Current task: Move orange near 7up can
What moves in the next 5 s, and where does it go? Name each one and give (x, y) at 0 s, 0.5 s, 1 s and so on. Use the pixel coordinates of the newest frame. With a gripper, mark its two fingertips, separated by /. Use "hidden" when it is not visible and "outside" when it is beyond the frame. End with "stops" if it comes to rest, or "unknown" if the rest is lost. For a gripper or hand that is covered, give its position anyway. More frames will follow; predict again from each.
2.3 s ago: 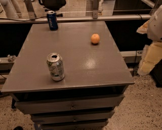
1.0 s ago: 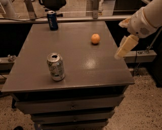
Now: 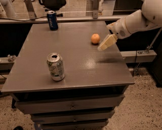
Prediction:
orange: (95, 39) (95, 39) (95, 39) (95, 38) (96, 36) (97, 36) (96, 36) (95, 37) (94, 37) (84, 50) (73, 62)
robot gripper: (99, 49)/(107, 26) (95, 47)/(104, 27) (91, 46)/(102, 28) (91, 43)/(97, 33) (92, 40)/(96, 34) (93, 40)/(96, 33) (92, 40)/(95, 33) (91, 42)/(93, 33) (90, 43)/(92, 33) (80, 58)/(80, 45) (70, 71)/(69, 56)

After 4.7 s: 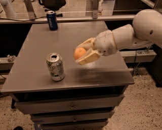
orange: (80, 54) (70, 63) (63, 68) (62, 66) (61, 67) (60, 68) (60, 69) (59, 70) (59, 68) (60, 70) (60, 70)
silver 7up can: (56, 67) (54, 67) (50, 67) (48, 66) (47, 66) (46, 67) (45, 67) stops
robot gripper: (77, 62)/(77, 49) (68, 72)/(67, 57) (60, 77)/(59, 62) (59, 74)/(59, 60) (58, 74)/(58, 61) (57, 76)/(57, 63) (56, 77)/(57, 63) (56, 77)/(57, 64) (56, 75)/(56, 63) (58, 81)/(59, 59) (61, 84)/(62, 54)

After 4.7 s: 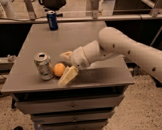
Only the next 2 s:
robot gripper: (59, 84)/(60, 55) (62, 84)/(62, 54) (72, 76)/(73, 47) (86, 64)/(89, 37) (100, 52)/(105, 27)

